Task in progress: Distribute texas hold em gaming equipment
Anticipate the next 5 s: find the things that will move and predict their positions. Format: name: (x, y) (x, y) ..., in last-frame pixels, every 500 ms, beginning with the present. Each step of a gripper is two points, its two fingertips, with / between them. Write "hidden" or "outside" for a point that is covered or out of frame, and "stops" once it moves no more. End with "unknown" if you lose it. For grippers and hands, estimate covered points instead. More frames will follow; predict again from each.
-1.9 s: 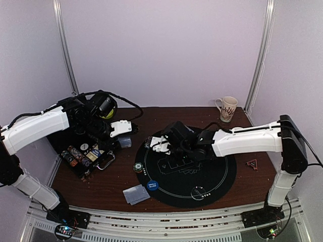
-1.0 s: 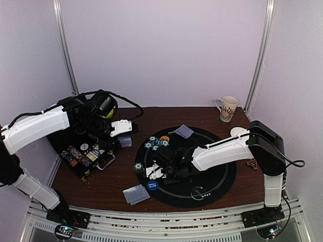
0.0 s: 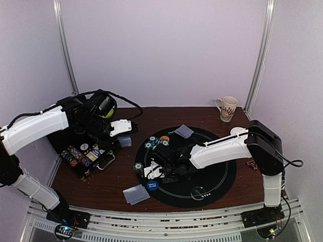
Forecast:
diamonds picture card: hidden hidden hidden hidden hidden hidden (128, 139) (133, 136) (164, 125) (174, 150) (172, 165)
right gripper: (160, 170)/(161, 172) (160, 169)/(162, 175) (161, 159)/(165, 169) (160, 136)/(167, 148) (133, 133)/(138, 141) (126, 135)/(129, 141) (129, 135)/(130, 137) (137, 132)/(138, 134) (168, 122)/(169, 124) (179, 148)/(180, 150) (178, 165)/(179, 167)

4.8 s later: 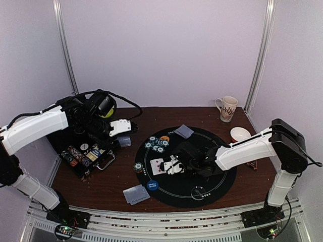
black spades number card: hidden hidden hidden hidden hidden hidden hidden hidden hidden (135, 133) (158, 123)
right gripper: (178, 164)/(179, 166) (177, 166)/(178, 168) (175, 166)/(176, 169) (174, 166)/(176, 171) (172, 165)/(176, 177) (163, 138)/(169, 152) (138, 134)/(143, 144) (126, 133)/(128, 140) (126, 135)/(127, 139) (137, 131)/(138, 133) (162, 121)/(163, 123)

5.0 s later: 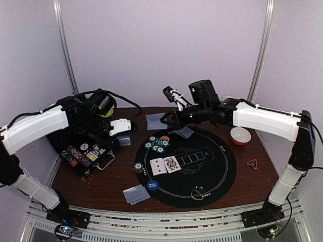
black spades number card: (156, 122) (172, 141) (184, 156) (185, 158) stops
right gripper: (160, 119)/(161, 121) (178, 140)/(179, 142) (189, 156)/(190, 158) (189, 161)/(190, 163) (189, 162)/(190, 164) (188, 162)/(190, 166) (186, 161)/(191, 172) (177, 146)/(185, 161) (146, 120)/(158, 131) (131, 129)/(138, 136) (123, 135)/(127, 139)

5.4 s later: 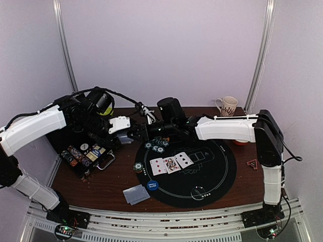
blue-backed playing card: (126, 136) (130, 135) (179, 127) (202, 143) (199, 151) (196, 154) stops
right gripper: (127, 134)/(128, 136) (136, 132)/(137, 134) (184, 129)/(185, 131) (205, 147)/(206, 149) (202, 154)/(203, 156) (199, 158)/(200, 160) (199, 154)/(203, 162) (175, 133)/(185, 147) (138, 123)/(148, 133) (121, 135)/(125, 141) (122, 135)/(125, 140)

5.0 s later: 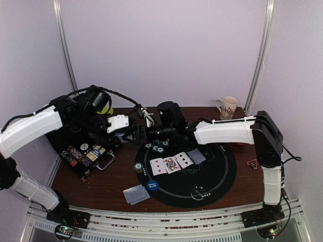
blue-backed card deck: (123, 136) (123, 136) (123, 136) (123, 136) (123, 137) (123, 137) (123, 137) (123, 138) (123, 138) (124, 143) (126, 154)
blue-backed playing card: hidden hidden (126, 134) (138, 130) (200, 117) (213, 142) (211, 146) (209, 150) stops
left gripper: (120, 133)/(118, 141) (120, 133)/(118, 141) (120, 133)/(118, 141) (120, 133)/(118, 141) (120, 134)/(118, 142) (120, 134)/(118, 143) (120, 134)/(118, 143) (120, 135)/(118, 143) (120, 135)/(118, 144) (122, 141)/(120, 149) (125, 151)/(122, 159)
right gripper: (122, 135)/(125, 140) (124, 134)/(126, 138) (129, 132)/(130, 134) (144, 128)/(144, 130) (205, 120)/(206, 121) (215, 146)/(216, 148) (214, 150)/(215, 152) (212, 154)/(213, 156) (211, 153)/(214, 160) (216, 142)/(219, 153) (224, 122)/(222, 132)

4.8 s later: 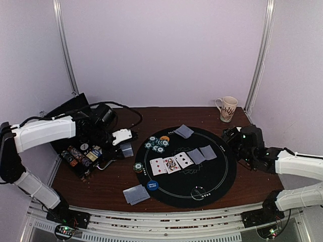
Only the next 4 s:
blue-backed card deck: (126, 149) (125, 159) stops
left gripper: (124, 147)/(122, 155) (126, 157)/(123, 165) (128, 160)/(121, 167) (116, 146)/(109, 153) (101, 129)/(94, 135) (88, 129)/(82, 132) (87, 143)/(80, 145) (90, 142)/(82, 145) (91, 140)/(83, 143)
right gripper: (224, 131)/(223, 140) (224, 110)/(221, 122) (220, 106)/(220, 119) (227, 104)/(229, 117) (238, 103)/(240, 114) (246, 121)/(244, 133) (244, 129)/(242, 141) (240, 134)/(239, 145) (240, 133)/(239, 144)

